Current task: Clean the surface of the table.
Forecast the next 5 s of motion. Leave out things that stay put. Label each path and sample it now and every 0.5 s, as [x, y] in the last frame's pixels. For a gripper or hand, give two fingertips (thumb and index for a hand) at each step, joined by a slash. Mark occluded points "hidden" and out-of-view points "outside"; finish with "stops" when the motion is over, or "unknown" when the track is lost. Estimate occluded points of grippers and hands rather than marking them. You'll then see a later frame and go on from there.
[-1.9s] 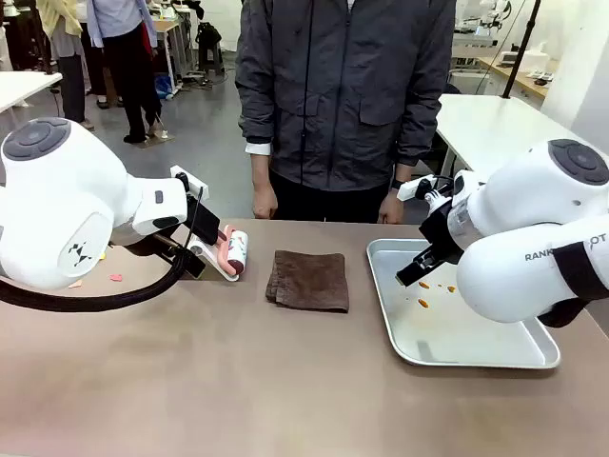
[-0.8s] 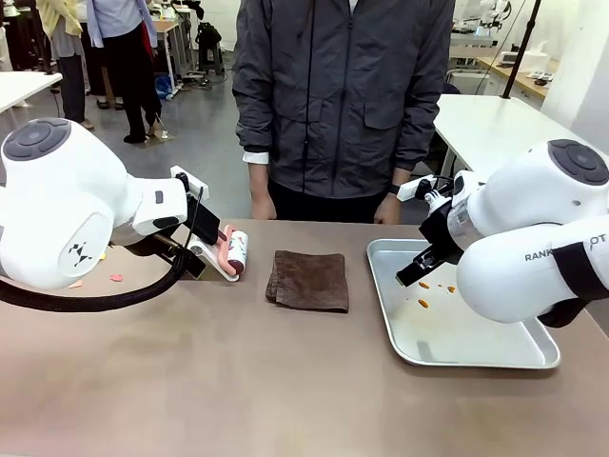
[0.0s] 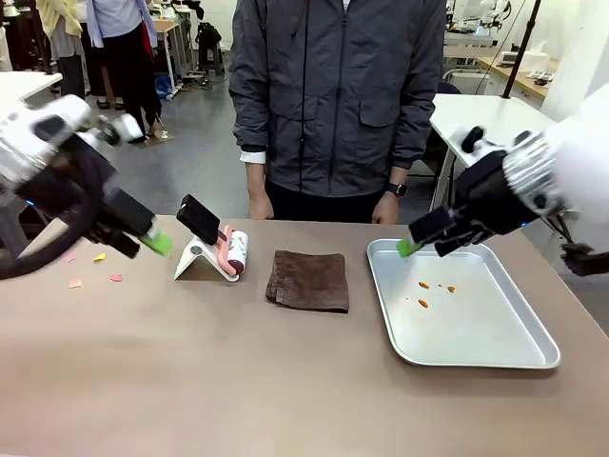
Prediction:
robot's left gripper: [170, 253]/[142, 256] [95, 210]/[87, 236] [12, 199]/[15, 239] outside outside outside [80, 163]/[70, 199] [148, 198]/[129, 222] [168, 209]/[148, 230] [173, 209]/[152, 231] [184, 201]/[163, 227]
robot's right gripper: [435, 251]/[400, 249] [463, 233]/[447, 193] [566, 237]/[569, 189] outside outside outside [497, 237]/[472, 235] [390, 246]/[355, 239] [363, 262]/[329, 239] [362, 262]/[328, 239] [354, 269]/[318, 252]

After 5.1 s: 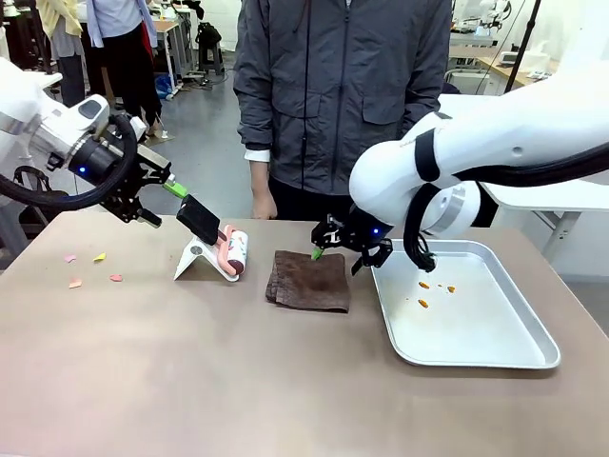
pink lint roller with black handle: [217, 237] [217, 237] [217, 237] [217, 237] [217, 237] [217, 237] [218, 236] [224, 227] [215, 215] [154, 194] [62, 202]
brown cloth: [308, 281] [308, 281] [308, 281] [308, 281] [308, 281] [308, 281] [306, 281] [302, 280] [303, 274] [329, 254] [416, 261]
robot's left gripper: [187, 198]/[165, 225] [205, 198]/[178, 221] [220, 208]/[192, 227] [219, 210]/[190, 230] [208, 205]/[178, 223] [199, 218]/[193, 222] [202, 219]/[202, 219] [210, 210]/[204, 215] [207, 199]/[202, 205] [125, 174]/[124, 183] [7, 184]/[11, 196]
robot's right gripper: [351, 273]/[314, 257] [340, 271]/[303, 258] [344, 274]/[308, 261] [352, 282]/[316, 272] [347, 280]/[310, 271] [330, 281]/[320, 278] [329, 283]/[320, 281] [322, 283]/[319, 282] [315, 265]/[313, 263] [331, 230]/[330, 227] [428, 231]/[428, 228]

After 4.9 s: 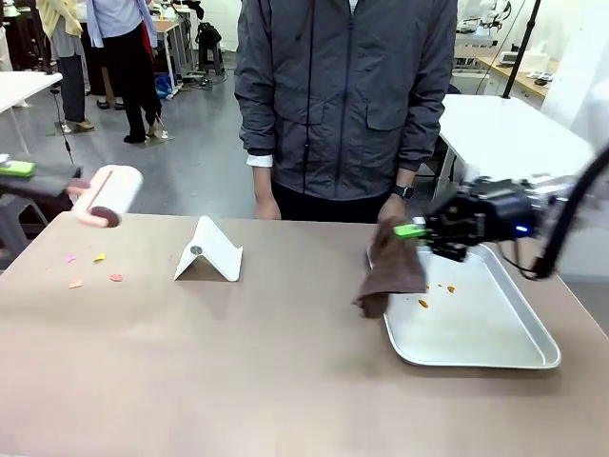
pink lint roller with black handle: [76, 191] [8, 244] stops
brown cloth: [391, 268] [514, 236] [518, 254] [520, 261] [520, 261] [520, 261] [520, 261] [516, 263] [509, 265] [498, 272] [482, 284]
hand on the left: [279, 223]/[272, 232] [279, 222]/[272, 231] [278, 223]/[271, 232] [276, 223]/[269, 232] [275, 224]/[268, 233] [275, 224]/[268, 233] [273, 223]/[266, 232] [271, 222]/[264, 232] [270, 222]/[264, 231] [269, 222]/[262, 231] [265, 223]/[258, 232]
hand on the right: [379, 224]/[384, 233] [379, 223]/[384, 233] [378, 223]/[384, 233] [376, 223]/[382, 232] [363, 220]/[369, 225] [394, 184]/[425, 211] [398, 185]/[429, 213] [396, 186]/[426, 214] [393, 187]/[423, 214] [390, 187]/[420, 215] [387, 189]/[416, 216]
robot's left gripper: [28, 175]/[31, 186] outside outside stops
robot's right gripper: [402, 238]/[402, 234] [527, 207]/[529, 203] [534, 236]/[535, 233] [535, 236]/[537, 232] [535, 236]/[537, 232] [535, 236]/[537, 232] [535, 236]/[537, 232] [535, 236]/[537, 232] [513, 246]/[513, 243] [504, 254]/[503, 253] [476, 278]/[474, 278]

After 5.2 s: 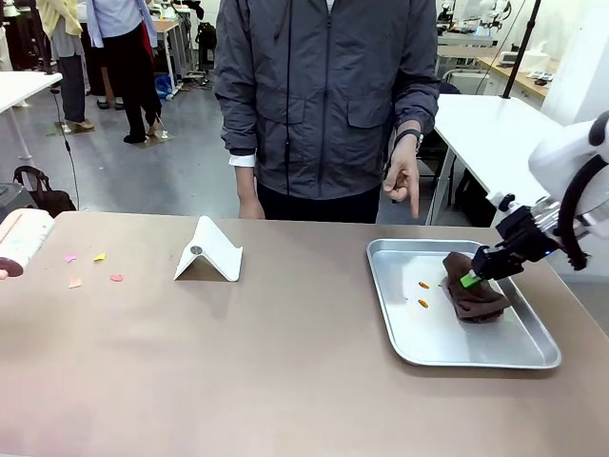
brown cloth: [474, 289] [459, 290] [431, 301] [419, 304] [422, 297] [463, 295] [467, 293] [476, 276] [486, 255] [495, 238] [495, 238]
hand on the left: [264, 224]/[257, 233] [250, 226]/[244, 235] [243, 224]/[237, 235] [238, 233]/[232, 244] [238, 228]/[231, 239] [239, 223]/[232, 233] [263, 224]/[256, 234] [269, 224]/[262, 233] stops
hand on the right: [385, 189]/[415, 217] [375, 189]/[390, 216] [368, 223]/[375, 230] [371, 230]/[378, 240] [368, 222]/[374, 230] [359, 222]/[364, 232] [373, 223]/[379, 234] [376, 225]/[382, 235] stops
robot's right gripper: [465, 285]/[463, 285] [441, 287]/[439, 286] [414, 294]/[413, 293] [401, 297]/[399, 296] [409, 290]/[408, 290] [448, 287]/[446, 287] [456, 280]/[454, 279] [471, 226]/[471, 223] [509, 213]/[511, 210] stops

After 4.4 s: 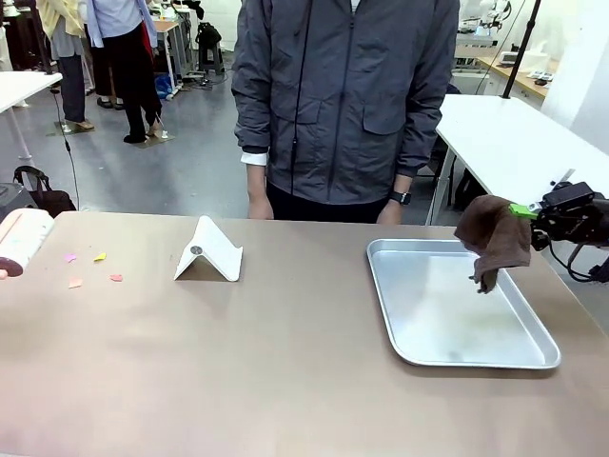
pink lint roller with black handle: [3, 245] [3, 245] [3, 245] [3, 246] [3, 255] [3, 267] [4, 266] [16, 262] [49, 254] [80, 248] [96, 241]
purple paper scrap: [70, 258] [70, 258] [70, 258] [70, 258] [70, 258] [70, 258] [70, 258] [70, 258] hidden [102, 234] hidden
yellow paper scrap: [100, 257] [100, 257] [100, 257] [100, 257] [100, 257] [100, 257] [100, 257] [100, 257] [100, 257] hidden [118, 231]
peach paper scrap: [75, 284] [75, 284] [75, 284] [75, 284] [75, 284] [75, 284] [75, 284] [75, 284] hidden hidden [132, 256]
robot's left gripper: outside outside outside outside outside outside outside outside [20, 239]/[13, 247] [57, 235]/[50, 242] [82, 232]/[75, 238]

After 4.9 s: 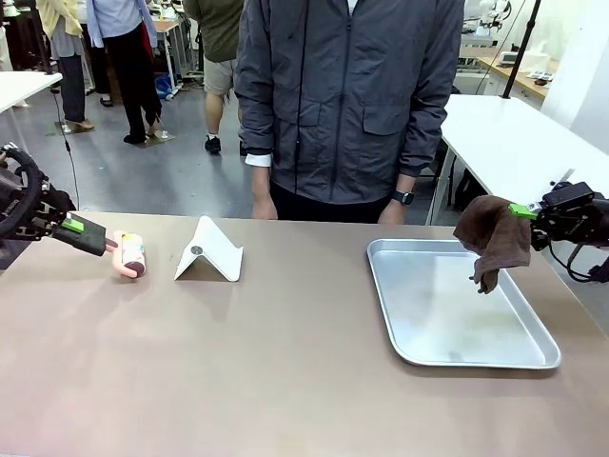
pink lint roller with black handle: [103, 245] [67, 228] [31, 212] [2, 201] [3, 214] [5, 226] [5, 226] [11, 220] [92, 206] [195, 199] [226, 217]
brown cloth: [495, 238] [495, 238] [495, 238] [495, 238] [495, 238] [495, 238] [495, 238] [485, 238] [413, 220] [344, 244] [345, 272]
purple paper scrap: hidden hidden hidden [58, 170] [63, 184] [69, 198] [69, 198] [81, 195] [154, 195] hidden hidden
yellow paper scrap: [127, 236] [86, 211] [46, 186] [15, 169] [22, 182] [29, 195] [29, 195] [43, 193] [138, 186] [231, 188] [256, 213]
peach paper scrap: [140, 260] [99, 242] [59, 224] [27, 212] [31, 224] [34, 236] [34, 236] [49, 233] [144, 232] [241, 228] [262, 250]
robot's left gripper: [81, 232]/[74, 239] [77, 202]/[73, 209] outside outside outside outside outside outside [68, 193]/[70, 204] [168, 176]/[164, 183] [214, 207]/[208, 212]
robot's right gripper: [507, 215]/[509, 212] [507, 215]/[509, 212] [507, 215]/[509, 212] [507, 215]/[509, 212] [507, 215]/[509, 212] [507, 215]/[509, 212] [507, 215]/[509, 212] [498, 215]/[500, 212] [414, 188]/[415, 185] [341, 221]/[341, 219] [343, 250]/[342, 247]

